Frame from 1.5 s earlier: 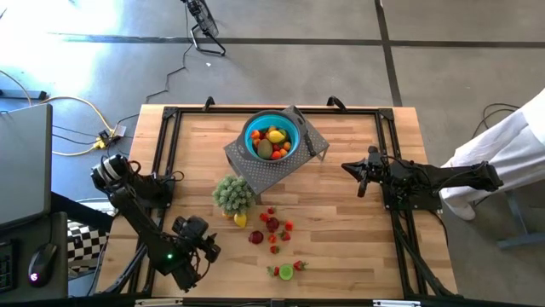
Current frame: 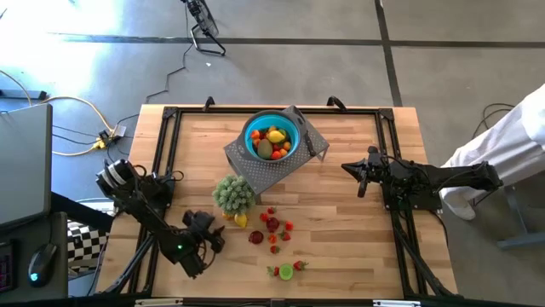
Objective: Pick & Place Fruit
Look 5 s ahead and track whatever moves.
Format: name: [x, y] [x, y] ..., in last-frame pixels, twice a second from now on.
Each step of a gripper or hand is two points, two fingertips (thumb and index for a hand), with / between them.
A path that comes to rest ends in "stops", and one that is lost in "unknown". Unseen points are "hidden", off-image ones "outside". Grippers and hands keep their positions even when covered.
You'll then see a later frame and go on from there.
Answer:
small orange-red peach: [227, 213] [227, 213] [227, 213] [227, 213] [228, 214] [229, 214] [232, 226] [235, 240] [243, 238] [255, 224] [267, 211]
yellow lemon: [240, 219] [240, 219] [240, 219] [244, 219] [248, 219] [253, 218] [255, 218] [257, 218] hidden hidden hidden
robot's left gripper: [216, 218]/[226, 226] [219, 212]/[228, 220] [223, 212]/[231, 221] [229, 210]/[237, 219] [229, 210]/[236, 219] [230, 212]/[234, 218] [232, 225]/[235, 230] [236, 240]/[239, 246] [245, 245]/[246, 252] [254, 230]/[255, 238] [272, 210]/[273, 218]
robot's right gripper: [342, 165]/[342, 165] [342, 164]/[342, 164] [342, 164]/[342, 164] [342, 164]/[342, 164] [342, 164]/[342, 164] [342, 165]/[342, 165] [342, 165]/[342, 165] [342, 165]/[342, 165] [342, 165]/[342, 165] [340, 171]/[340, 171] [342, 179]/[342, 179]

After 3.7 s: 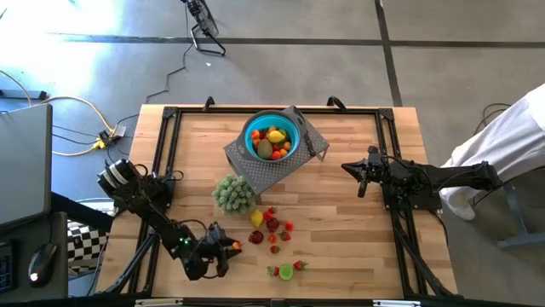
small orange-red peach: [236, 246] [248, 232] [260, 219] [268, 208] stops
hand on the left: outside outside outside outside [383, 9]/[377, 11] [333, 15]/[327, 16] outside outside outside outside outside
hand on the right: outside outside outside [444, 64]/[445, 72] [399, 27]/[398, 33] [379, 10]/[379, 16] [431, 21]/[426, 26] outside outside [509, 109]/[511, 118] outside
robot's left gripper: [240, 244]/[242, 251] [246, 241]/[248, 249] [262, 221]/[264, 228] [275, 204]/[276, 211] stops
robot's right gripper: [342, 165]/[342, 165] [342, 165]/[342, 165] [341, 175]/[341, 175] [339, 185]/[339, 185] [328, 193]/[328, 193] [304, 205]/[304, 205] [289, 213]/[287, 203] [279, 213]/[278, 201] [279, 207]/[279, 202] stops

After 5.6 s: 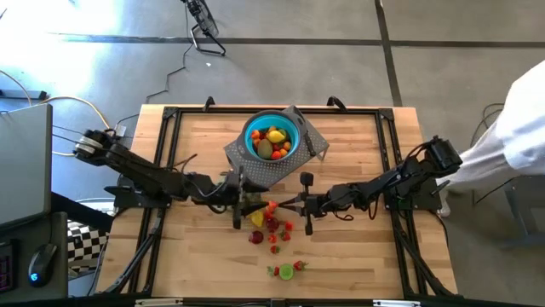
small orange-red peach: [272, 205] [273, 174] [273, 143] [277, 132] [283, 136] [289, 139] stops
robot's left gripper: [270, 191]/[270, 204] [264, 190]/[264, 203] [249, 193]/[248, 208] stops
robot's right gripper: [279, 205]/[279, 205] [272, 186]/[272, 186] [275, 150]/[275, 150] [292, 130]/[292, 130] [292, 132]/[293, 128] [298, 147]/[298, 146] [300, 187]/[300, 187] [299, 211]/[299, 211] [290, 222]/[288, 213] [290, 232]/[288, 221] [289, 231]/[288, 224]

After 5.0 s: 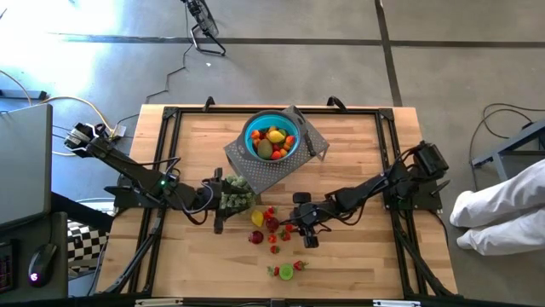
bright red strawberry: [289, 227] [289, 227] [290, 227] [289, 211] [294, 181] [295, 165] [285, 149] [270, 134] [266, 126] [269, 123] [270, 124]
robot's right gripper: [289, 231]/[288, 224] [288, 226]/[288, 224] [288, 224]/[288, 224] [288, 211]/[288, 211] [301, 177]/[301, 177] [302, 163]/[302, 163] [290, 143]/[290, 143] [271, 129]/[271, 129] [267, 120]/[267, 120] [271, 118]/[271, 118] [271, 120]/[272, 117]

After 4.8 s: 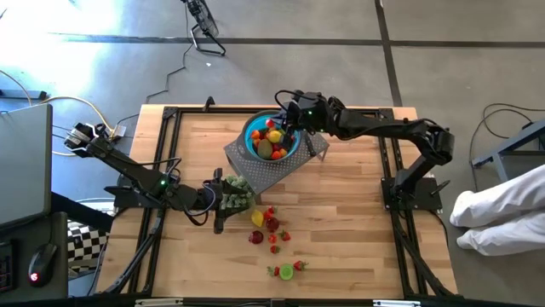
bright red strawberry: [270, 123] [271, 126] [270, 126] [271, 126] [262, 127] [256, 129] stops
robot's right gripper: [271, 119]/[272, 118] [270, 121]/[272, 115] [269, 135]/[269, 134] [273, 152]/[273, 152] [281, 165]/[281, 165] [298, 153]/[298, 153] [315, 166]/[315, 166] [322, 179]/[322, 179] [323, 197]/[323, 197] [318, 226]/[318, 226] [313, 252]/[313, 252]

